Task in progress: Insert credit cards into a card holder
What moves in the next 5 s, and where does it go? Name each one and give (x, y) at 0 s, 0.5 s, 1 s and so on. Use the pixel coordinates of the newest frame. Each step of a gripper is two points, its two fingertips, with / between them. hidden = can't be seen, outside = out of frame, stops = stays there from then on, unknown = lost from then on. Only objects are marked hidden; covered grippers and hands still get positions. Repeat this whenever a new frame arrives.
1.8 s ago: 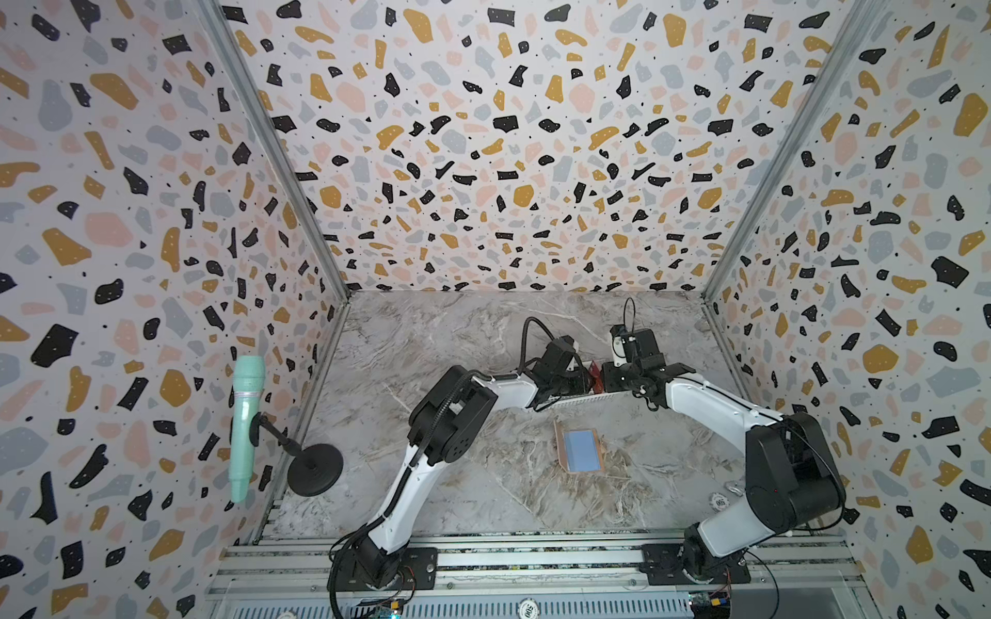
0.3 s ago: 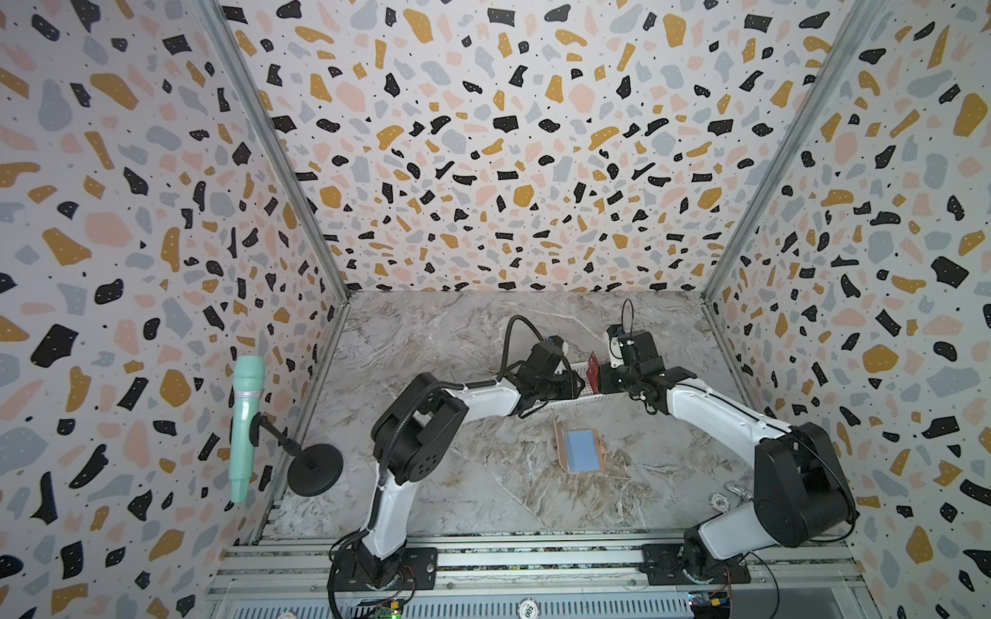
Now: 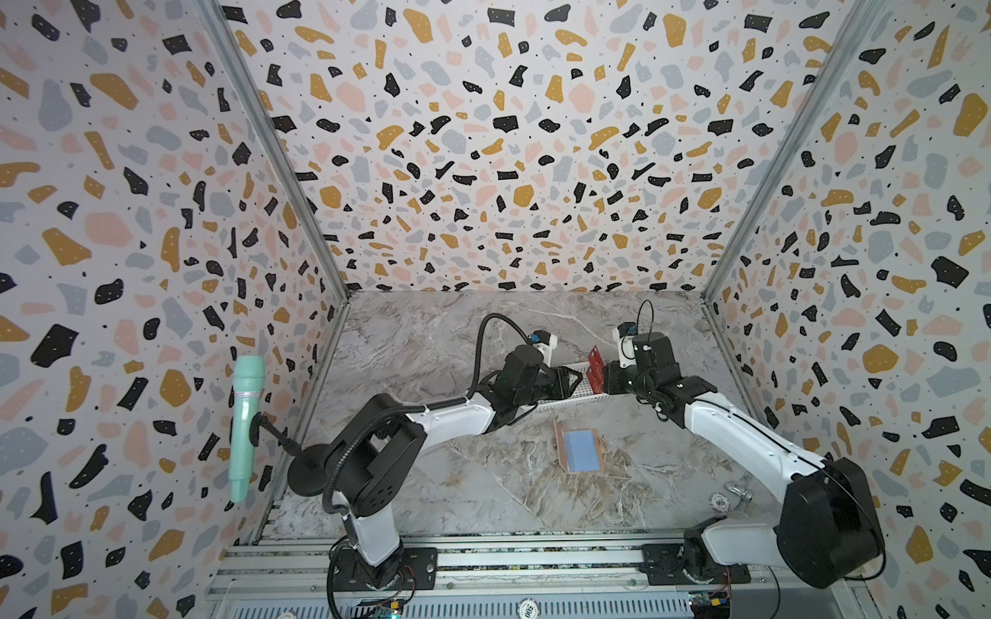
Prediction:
red credit card: (596, 370) (590, 361) (576, 364) (574, 362) (574, 364) (573, 371) (562, 387) (553, 396) (554, 409) (556, 421) (557, 432)
robot's left gripper: (570, 377)/(582, 377) (559, 379)/(568, 378) (563, 371)/(568, 370) (566, 374)/(570, 372) (569, 374)/(570, 373) (567, 380)/(567, 380) (556, 396)/(556, 396) (548, 403)/(548, 403) (550, 419)/(550, 419) (553, 432)/(553, 432) (553, 443)/(553, 443)
robot's right gripper: (602, 370)/(603, 370) (601, 365)/(602, 365) (590, 372)/(591, 372) (589, 370)/(589, 370) (587, 373)/(587, 373) (587, 396)/(593, 397) (564, 452)/(576, 450) (559, 457)/(579, 454) stops

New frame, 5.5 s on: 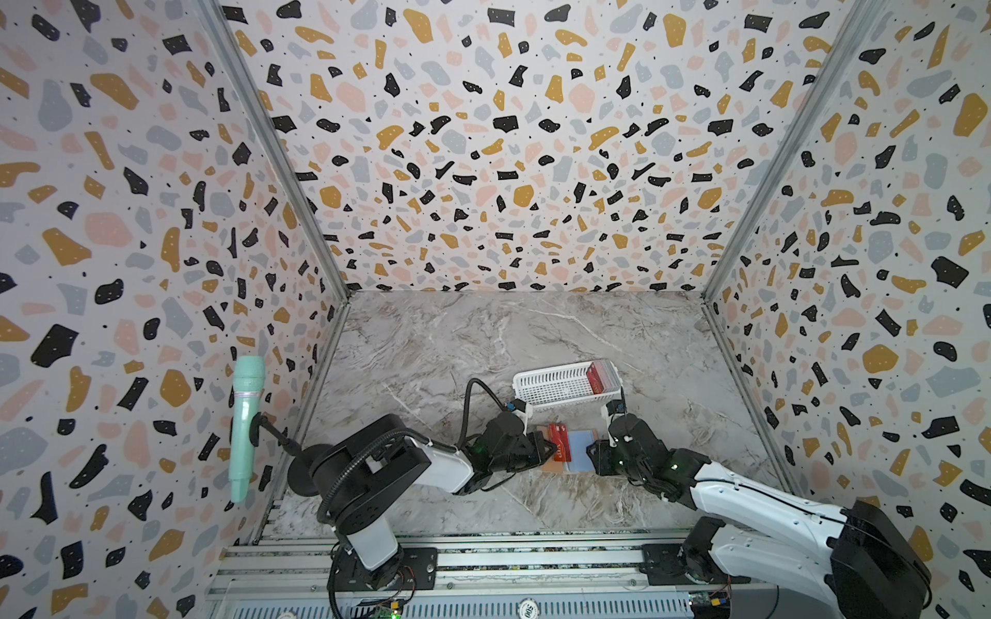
red credit card: (557, 443) (558, 447) (560, 450) (562, 450) (562, 450) (564, 450) (564, 450) (570, 450) (574, 450) stops
robot's left gripper: (555, 448)/(555, 448) (554, 454)/(554, 454) (556, 457)/(556, 457) (560, 455)/(561, 455) (556, 458)/(562, 455) (549, 454)/(558, 452) (553, 456)/(561, 454) (561, 455)/(569, 453) (567, 455)/(575, 453) (568, 455)/(576, 453) (576, 455)/(584, 454)
robot's right gripper: (587, 450)/(597, 449) (597, 464)/(606, 464) stops

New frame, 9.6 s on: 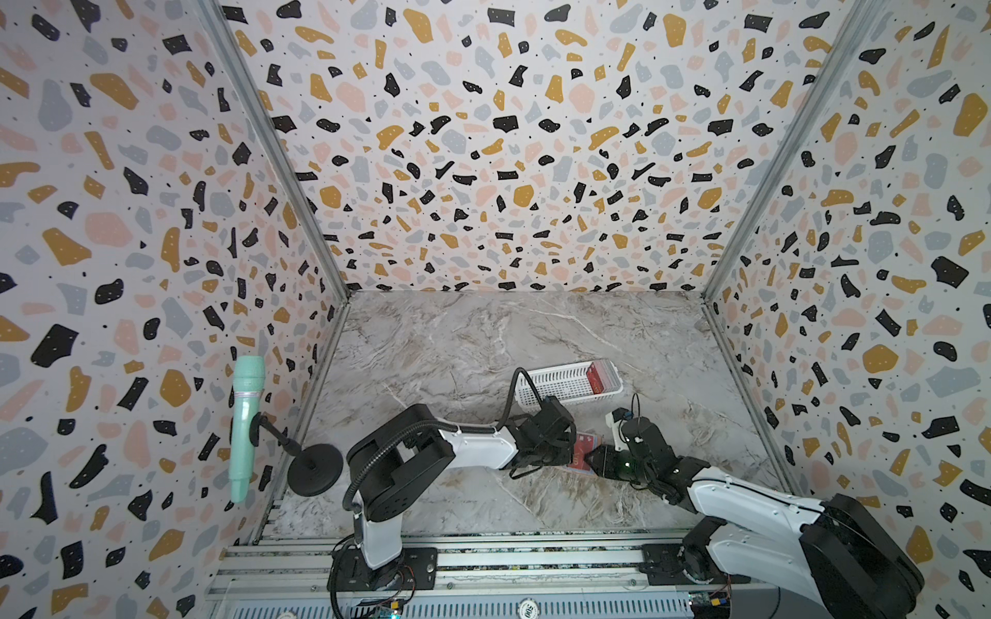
red credit card: (581, 450) (581, 450) (579, 449) (579, 447) hidden hidden (557, 449) stops
robot's left gripper: (568, 453)/(568, 453) (569, 453)/(569, 453) (570, 454)/(570, 454) (570, 451)/(570, 451) (548, 423)/(548, 422) (538, 422)/(538, 422) (543, 412)/(545, 412) (566, 382)/(569, 382) (572, 387)/(576, 387) (578, 385)/(583, 385) (586, 382)/(590, 382)
robot's right gripper: (585, 458)/(593, 460) (584, 457)/(592, 459) (582, 453)/(589, 454) (581, 446)/(584, 447) (571, 443)/(579, 444) (546, 441)/(566, 439) (559, 418)/(581, 416) (590, 372)/(622, 371) (588, 382)/(620, 378) (594, 382)/(622, 378) (598, 377)/(625, 373)

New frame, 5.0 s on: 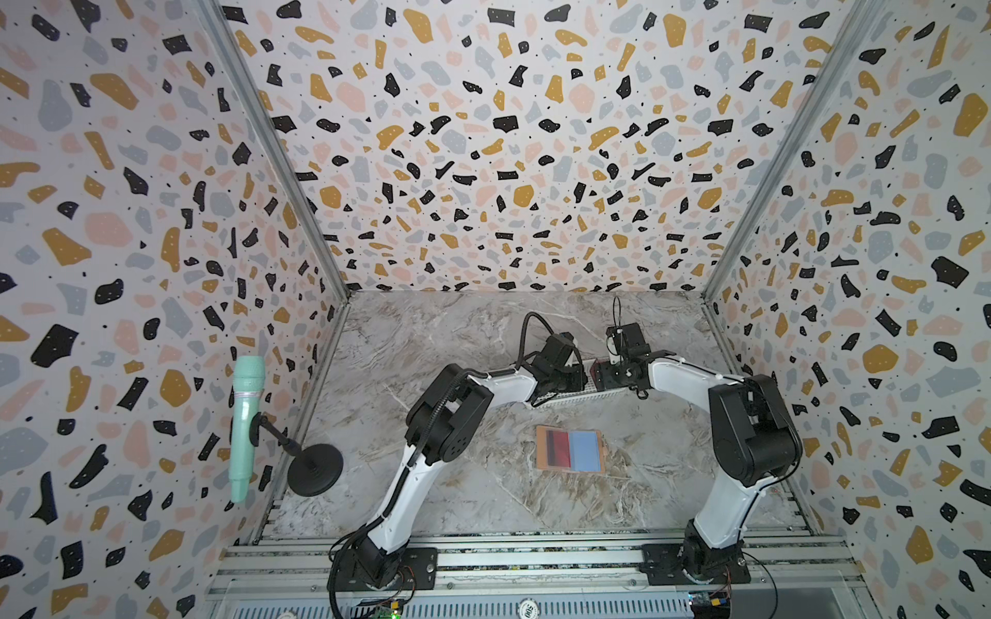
red credit card: (595, 379) (596, 376) (595, 376) (588, 376) (587, 376) (586, 376) (585, 376) (587, 371) (591, 358) (595, 345) (590, 348)
robot's left gripper: (585, 381)/(589, 381) (587, 383)/(592, 383) (586, 382)/(590, 382) (581, 383)/(586, 383) (581, 382)/(586, 382) (581, 383)/(586, 382) (581, 383)/(586, 382) (573, 376)/(578, 376) (564, 377)/(572, 376) (572, 361)/(575, 360) (574, 353)/(575, 352)
robot's right gripper: (598, 377)/(625, 373) (599, 374)/(620, 372) (595, 375)/(614, 372) (586, 377)/(606, 374) (585, 372)/(607, 369) (590, 378)/(599, 376) (592, 378)/(594, 378) (593, 374)/(594, 374) (607, 356)/(608, 356) (608, 350)/(608, 350) (599, 359)/(599, 359)

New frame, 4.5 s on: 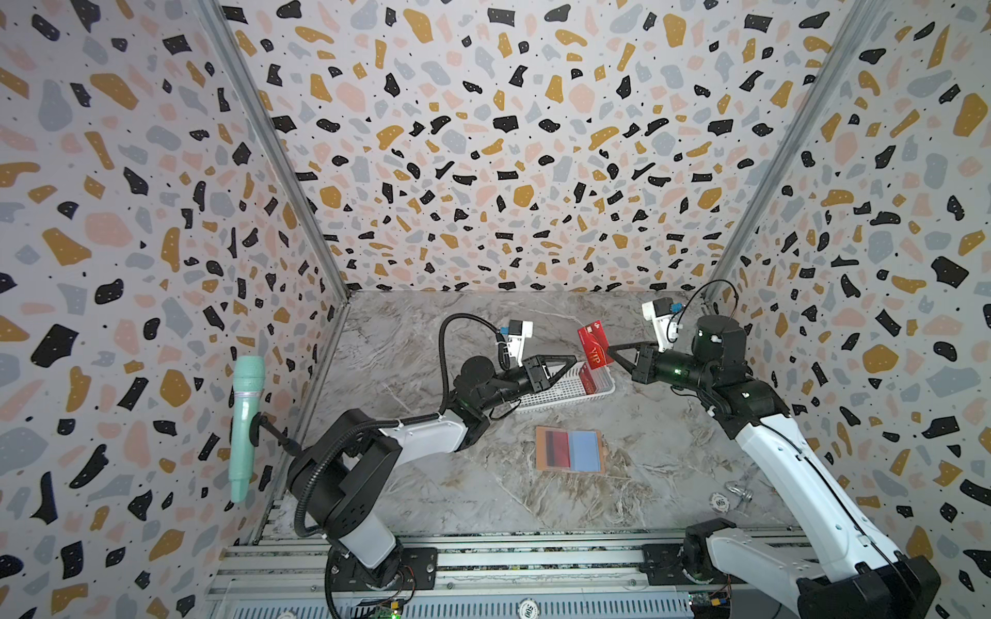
red credit card: (595, 345) (590, 348) (586, 350) (582, 353) (582, 361) (581, 371) (572, 397) (564, 417) (560, 428) (559, 438) (558, 447)
robot's left gripper: (572, 361)/(575, 360) (574, 353)/(575, 352) (573, 363)/(574, 361) (575, 361)/(575, 360) (576, 362)/(576, 362) (573, 373)/(573, 373) (563, 402)/(563, 402) (556, 419)/(556, 419) (548, 437)/(548, 437) (549, 445)/(549, 445) (552, 449)/(553, 449)
robot's right gripper: (608, 350)/(608, 350) (599, 359)/(599, 359) (602, 357)/(602, 357) (599, 361)/(599, 361) (597, 367)/(598, 367) (589, 390)/(596, 390) (587, 442)/(597, 441) (589, 467)/(600, 466) (589, 478)/(600, 477) (597, 465)/(608, 465) (599, 463)/(608, 464)

